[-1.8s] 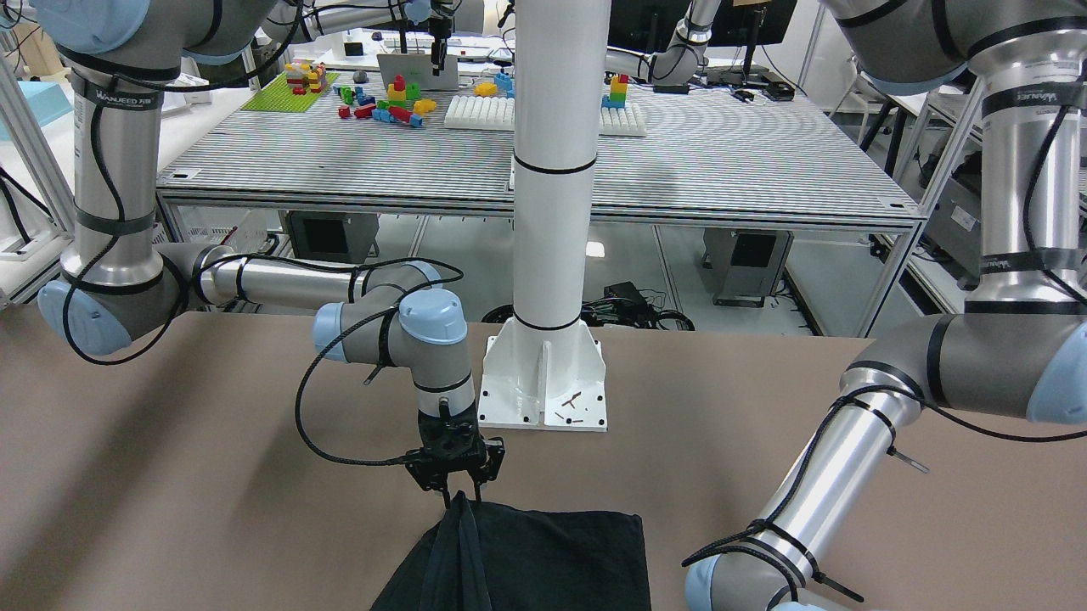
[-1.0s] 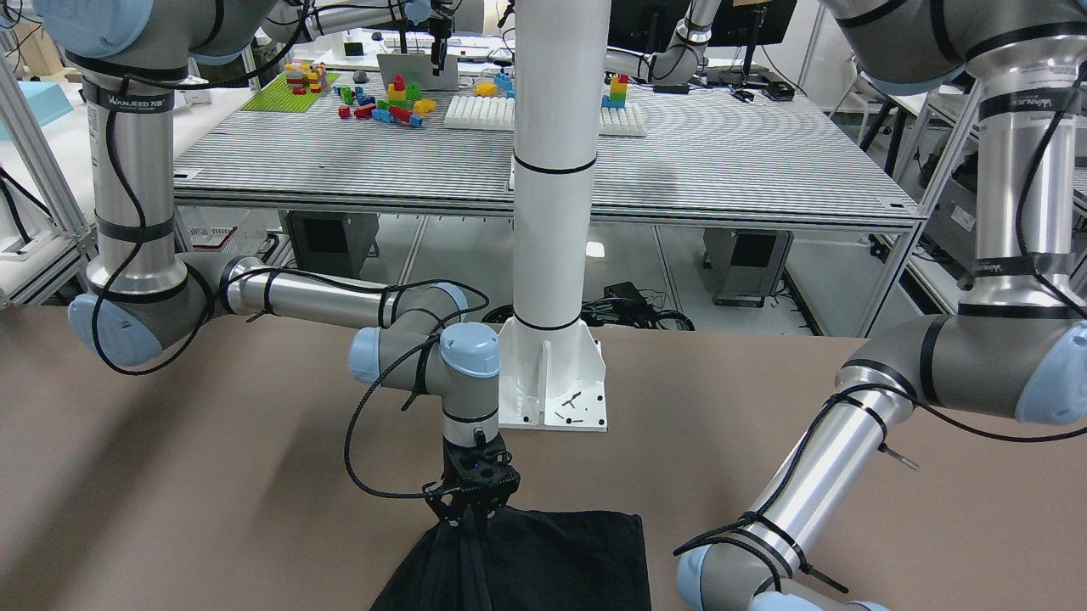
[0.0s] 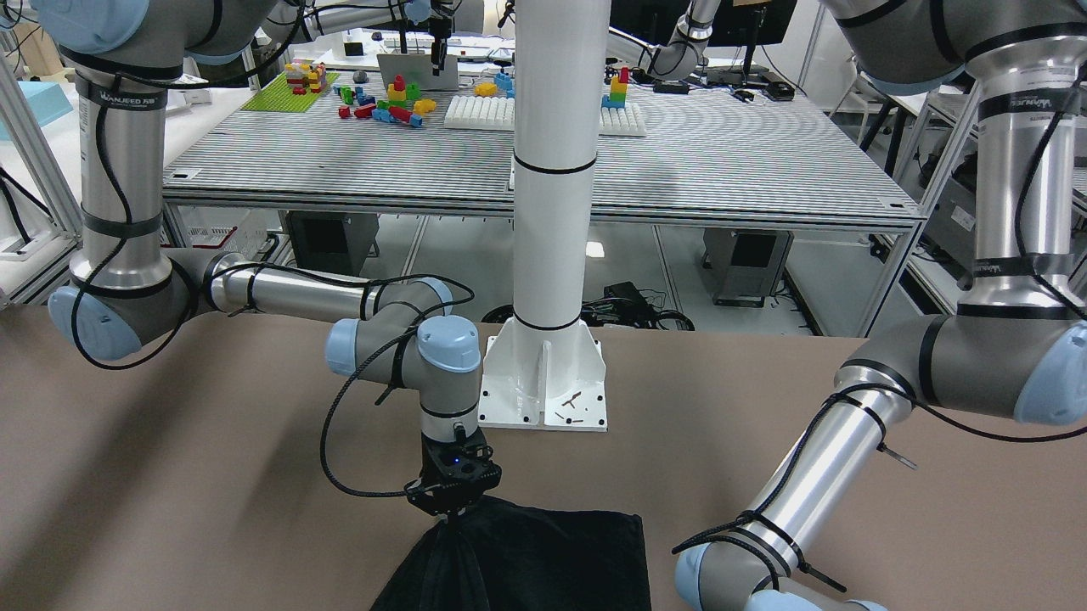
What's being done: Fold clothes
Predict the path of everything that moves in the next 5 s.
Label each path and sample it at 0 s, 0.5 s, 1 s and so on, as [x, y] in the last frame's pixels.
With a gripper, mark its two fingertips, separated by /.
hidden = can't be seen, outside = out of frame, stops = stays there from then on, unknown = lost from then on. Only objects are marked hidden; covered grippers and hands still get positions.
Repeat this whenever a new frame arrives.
black garment: [523, 562] [497, 555] [490, 551] stops
left gripper: [448, 519]/[457, 518] [416, 492]/[423, 490] [384, 521]/[416, 518] [353, 563]/[416, 558] outside outside outside [365, 562]/[418, 575] [384, 531]/[425, 541] [405, 495]/[433, 502] [409, 496]/[429, 500]

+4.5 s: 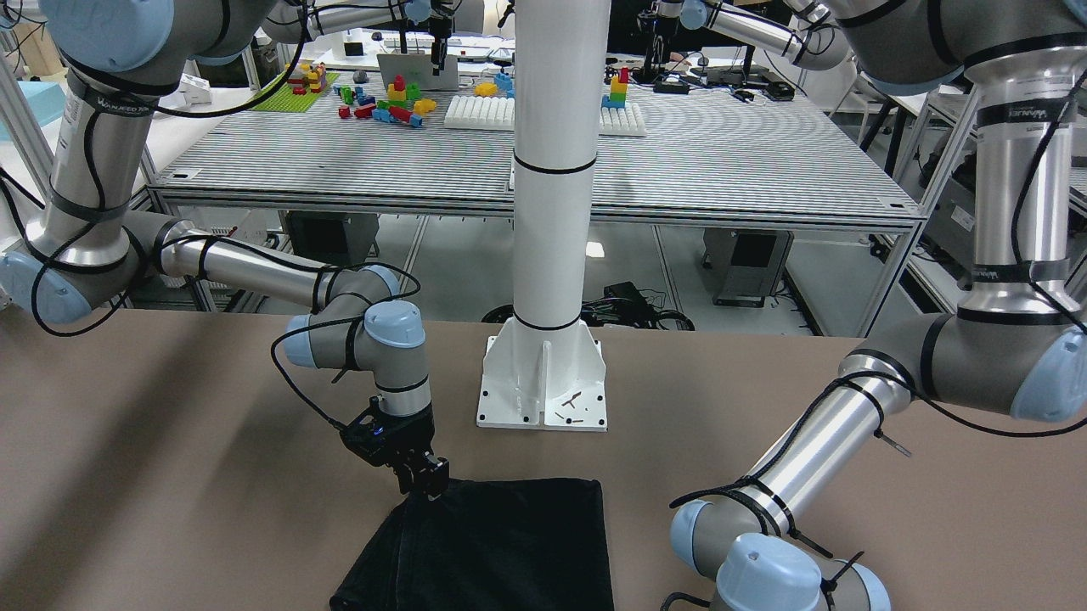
left gripper: [406, 494]/[433, 501] [409, 496]/[429, 500] [412, 498]/[425, 499] [416, 495]/[425, 494] [421, 483]/[429, 482] [425, 473]/[434, 472] [430, 466]/[438, 465] [431, 463]/[440, 462] [431, 463]/[440, 462] [431, 463]/[440, 462] [434, 452]/[443, 450]
right gripper: outside outside outside outside outside outside [603, 518]/[632, 524] [601, 509]/[627, 516] [599, 494]/[617, 502] [596, 479]/[608, 488] [603, 459]/[611, 469]

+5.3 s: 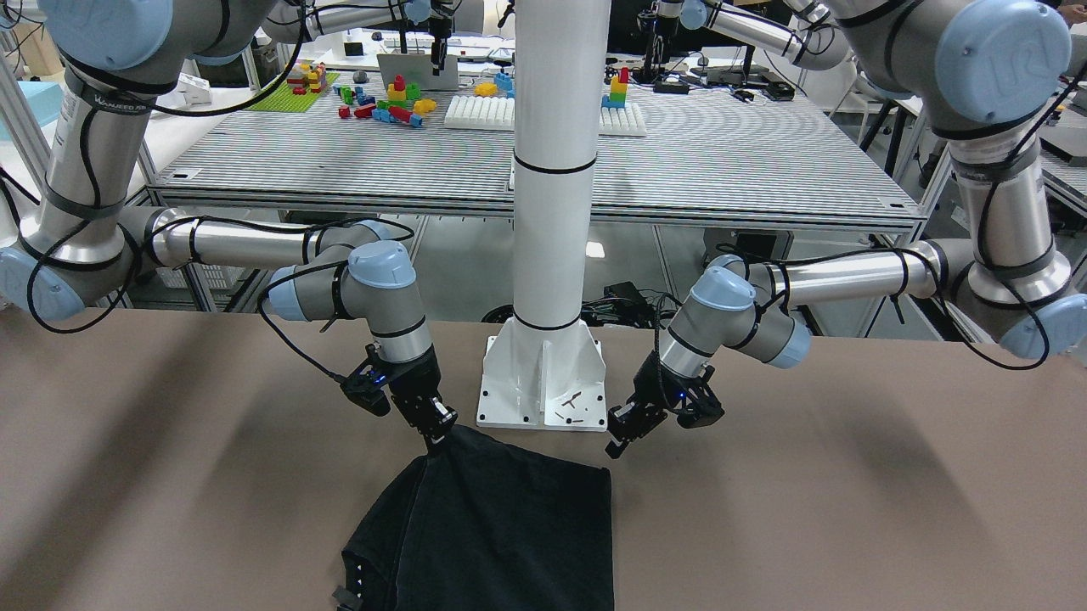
black garment: [489, 531] [489, 531] [489, 531] [492, 527] [494, 524] [491, 540] [487, 563] hidden hidden hidden hidden
left gripper: [437, 445]/[445, 441] [436, 446]/[444, 442] [435, 446]/[443, 443] [436, 443]/[444, 440] [436, 440]/[445, 437] [425, 481]/[434, 477] [409, 535]/[419, 531] outside outside outside outside
right gripper: [608, 445]/[613, 457] [604, 460]/[618, 469] [600, 472]/[621, 478] [602, 453]/[617, 459] [604, 435]/[613, 440] [603, 490]/[611, 496] [601, 569]/[611, 575] outside outside outside outside

